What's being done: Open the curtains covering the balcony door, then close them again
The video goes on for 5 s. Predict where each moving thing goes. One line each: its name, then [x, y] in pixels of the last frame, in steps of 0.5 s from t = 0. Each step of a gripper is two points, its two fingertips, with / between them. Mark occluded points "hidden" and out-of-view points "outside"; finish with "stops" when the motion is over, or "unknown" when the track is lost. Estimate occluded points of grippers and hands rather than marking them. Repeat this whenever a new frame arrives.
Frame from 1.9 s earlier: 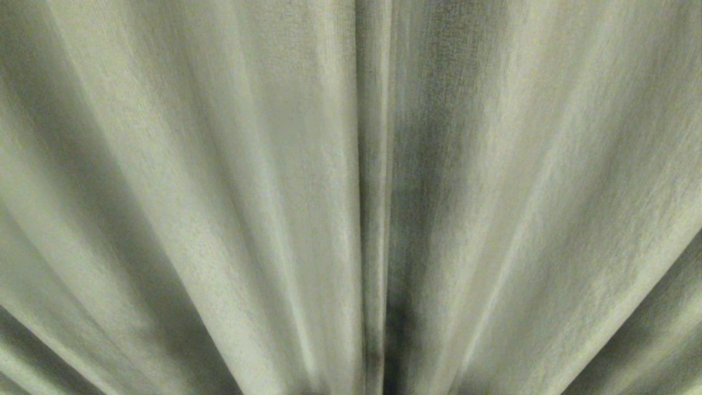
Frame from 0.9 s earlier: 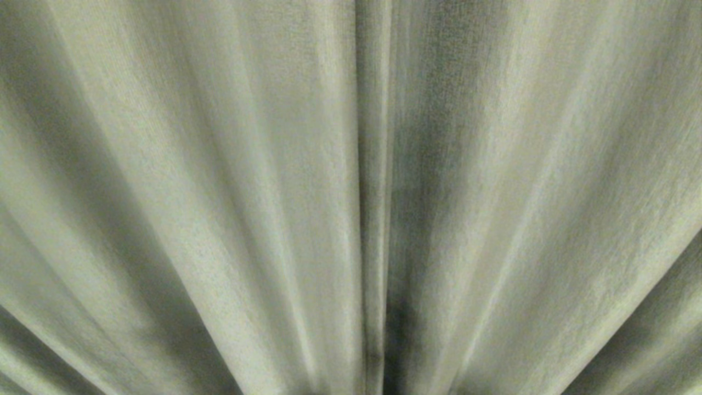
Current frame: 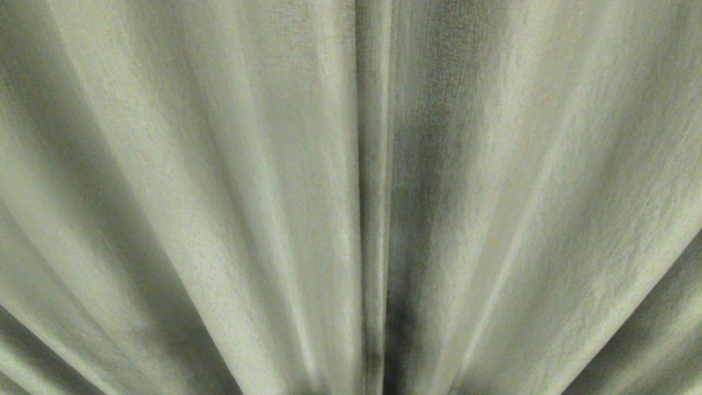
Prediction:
robot's right gripper: outside outside outside outside outside outside [649, 85]/outside [607, 84]/[680, 80] [613, 74]/[662, 71] [635, 57]/[638, 57] [640, 44]/[643, 44]

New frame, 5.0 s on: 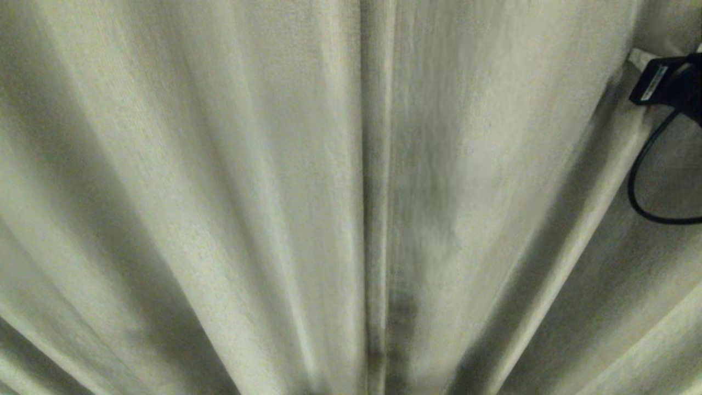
brown blackout curtain: [186, 198] [190, 197] [194, 196] [185, 198] [152, 207] [119, 218] [86, 241] [68, 278] [55, 316] [43, 345] [35, 362]
brown blackout curtain: [537, 198] [548, 198] [558, 198] [569, 200] [583, 206] [593, 212] [595, 218] [606, 231] [623, 259] [635, 289] [639, 308]
robot's right gripper: [640, 44]/[643, 44] outside outside outside outside outside outside outside outside outside outside

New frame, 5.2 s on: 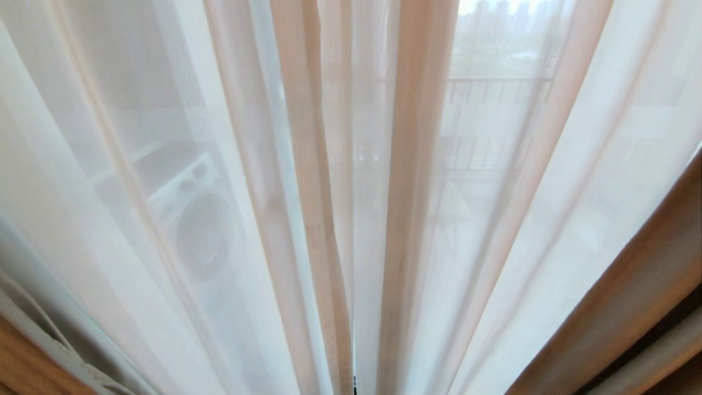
brown blackout curtain: [32, 366] [29, 369] [18, 378] [10, 386] [8, 385] [17, 377] [20, 373] [23, 372] [25, 372] stops
brown blackout curtain: [639, 313] [661, 351] [682, 378] stops
robot's right gripper: outside outside outside outside [680, 293]/[682, 293] [701, 380]/outside outside outside stops

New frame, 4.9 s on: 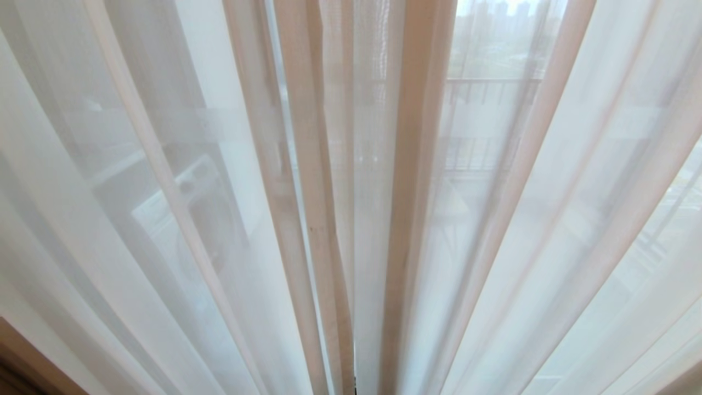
robot's left gripper: outside outside outside outside outside outside outside/[0, 251] [95, 155]/[96, 155] [153, 106]/[173, 113] [210, 79]/[249, 81] [241, 61]/[291, 58]

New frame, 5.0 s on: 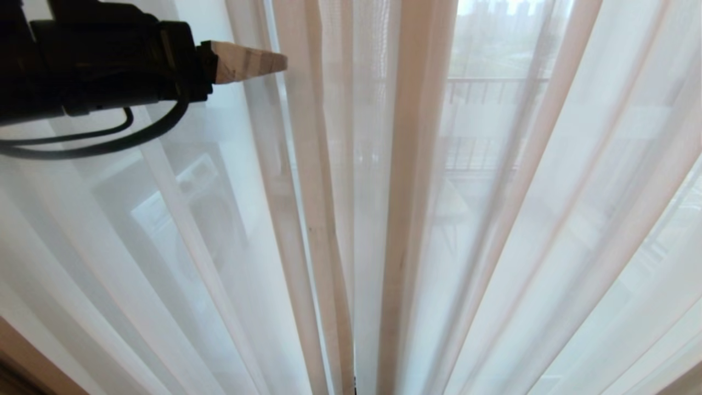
white sheer curtain: [178, 195] [178, 195] [177, 195] [177, 195] [175, 196] [172, 197] [169, 198] [159, 201] [145, 205] [135, 206] [132, 206]
robot's left gripper: [241, 61]/[291, 58] [261, 49]/[316, 46] [274, 49]/[332, 51] [274, 52]/[333, 57] [273, 56]/[325, 62] [299, 61]/[301, 61] [281, 58]/[283, 58] [233, 43]/[236, 43] [180, 29]/[183, 29] [159, 27]/[162, 27] [160, 38]/[163, 38]

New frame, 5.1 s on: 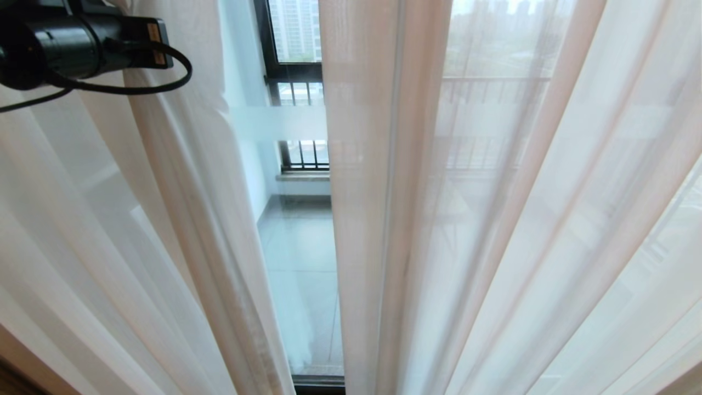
brown blackout curtain: [26, 371] [29, 368] [32, 366] [34, 363] [38, 361] [41, 359] [44, 356] stops
white sheer curtain: [516, 194] [531, 198] [546, 201] [562, 206] [590, 235] [617, 264] [641, 291] [647, 304] stops
robot's left gripper: [159, 39]/[162, 39] [158, 40]/[161, 40] [158, 44]/[160, 44] [157, 44]/[160, 45] [157, 44]/[160, 45] [157, 44]/[160, 44] [158, 47]/[160, 47] [154, 50]/[156, 50] [151, 49]/[154, 49] [124, 47]/[127, 47] [91, 37]/[94, 37]

